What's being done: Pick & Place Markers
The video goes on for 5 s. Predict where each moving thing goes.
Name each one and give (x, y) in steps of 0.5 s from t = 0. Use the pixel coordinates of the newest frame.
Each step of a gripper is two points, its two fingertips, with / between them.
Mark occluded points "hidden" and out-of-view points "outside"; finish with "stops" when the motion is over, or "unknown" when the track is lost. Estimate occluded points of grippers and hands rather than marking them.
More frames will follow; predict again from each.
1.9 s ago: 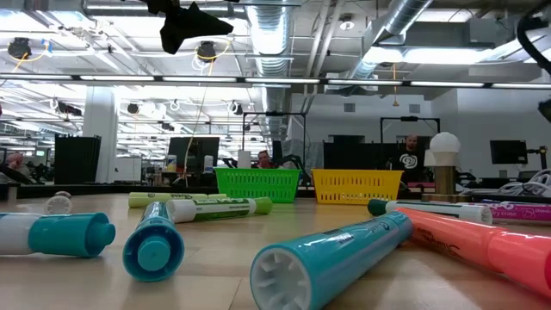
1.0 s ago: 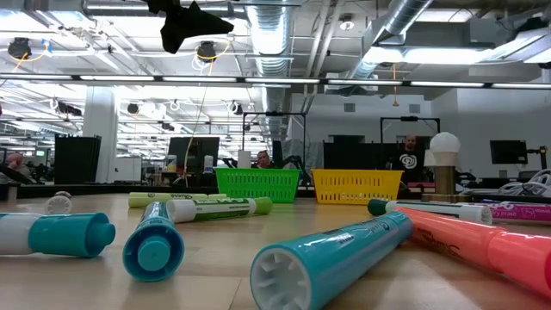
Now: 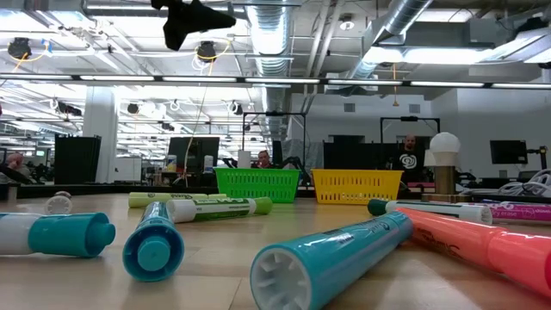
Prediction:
pink highlighter: hidden (469, 1) hidden hidden hidden hidden hidden hidden (249, 26) (248, 41) (253, 60)
robot's left gripper: (238, 21)/outside (242, 8)/outside outside outside outside outside outside outside outside (261, 37)/(262, 27) (268, 47)/(269, 41)
robot's right gripper: outside outside/(523, 5) outside outside outside outside outside outside outside/(281, 6) (367, 36)/(372, 59) (417, 38)/(421, 54)

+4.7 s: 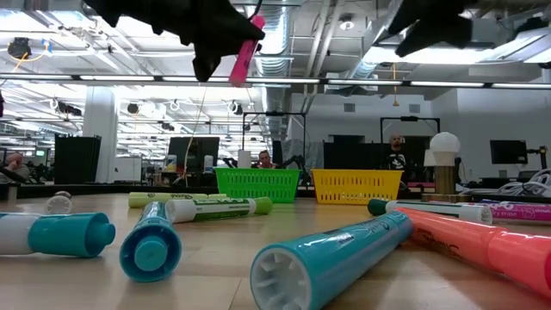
pink highlighter: (247, 51) (256, 65) (275, 96) (272, 138) (266, 155) (266, 156) (266, 164) (263, 172) (263, 172) hidden hidden
robot's left gripper: (263, 46)/(263, 38) (268, 45)/(269, 40) (282, 92)/(283, 89) (281, 134)/(281, 134) (272, 155)/(273, 155) (271, 156)/(272, 156) (270, 168)/(271, 168) (268, 176)/(268, 175) (267, 176)/(267, 176) (270, 167)/(270, 168) (274, 92)/(279, 84)
robot's right gripper: (387, 37)/(393, 57) (424, 38)/(427, 50) (425, 49)/(427, 57) (423, 57)/(424, 64) (417, 53)/(418, 61) stops

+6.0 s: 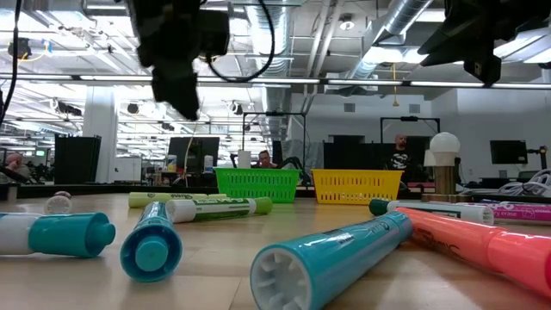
yellow highlighter: (177, 201) (177, 201) (177, 201) (177, 201) (177, 200) (182, 176) (181, 85) (197, 28) (247, 78) (259, 105) (263, 135)
robot's left gripper: (195, 121)/(195, 108) (182, 154)/(181, 148) (198, 165)/(198, 161) (190, 198)/(188, 197) (183, 218)/(181, 220) (191, 197)/(191, 197) (206, 75)/(203, 65) outside (262, 78)/(262, 74) (271, 115)/(272, 114) (272, 161)/(273, 161)

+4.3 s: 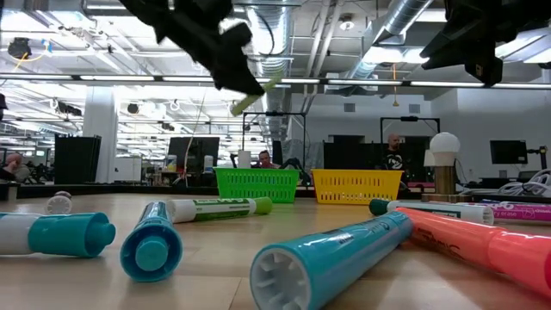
yellow highlighter: (257, 93) (261, 123) (265, 153) (268, 171) (268, 171) hidden hidden hidden hidden hidden hidden
robot's left gripper: (262, 95)/(263, 93) (279, 144)/(281, 143) (271, 170)/(272, 170) (269, 171)/(270, 171) (269, 171)/(270, 171) (268, 171)/(270, 172) (279, 114)/(283, 111) (268, 45)/(273, 30) (231, 35)/(239, 14) (146, 100)/(166, 85) (4, 139)/(36, 130)

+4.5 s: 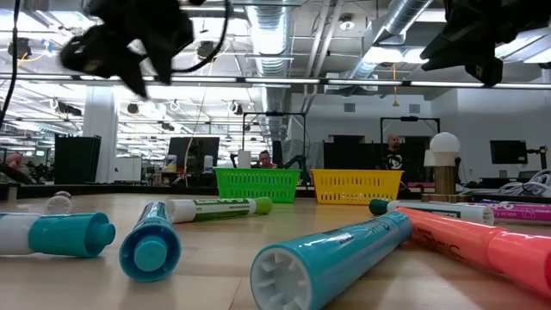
pink highlighter: hidden hidden hidden hidden hidden hidden hidden (100, 11) (230, 40) (281, 70) (274, 81)
robot's left gripper: (146, 100)/(166, 85) (4, 139)/(36, 130) outside outside outside outside outside outside (255, 58)/(259, 47) (295, 60)/(299, 54) (275, 83)/(278, 81)

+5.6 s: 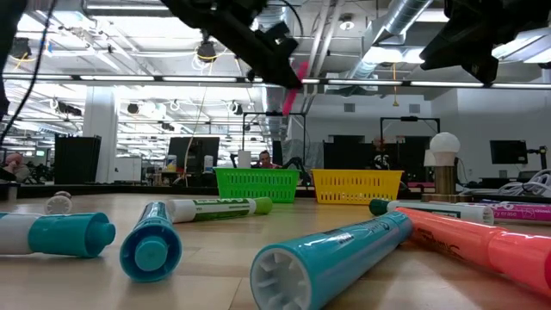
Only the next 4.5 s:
pink highlighter: (294, 88) (280, 142) (275, 153) (271, 163) (268, 171) hidden hidden hidden hidden hidden
robot's left gripper: (296, 86)/(299, 85) (284, 140)/(285, 141) (271, 164)/(271, 165) (269, 175)/(269, 176) (268, 175)/(269, 177) (267, 172)/(269, 175) (277, 78)/(283, 74) (294, 10)/outside outside outside

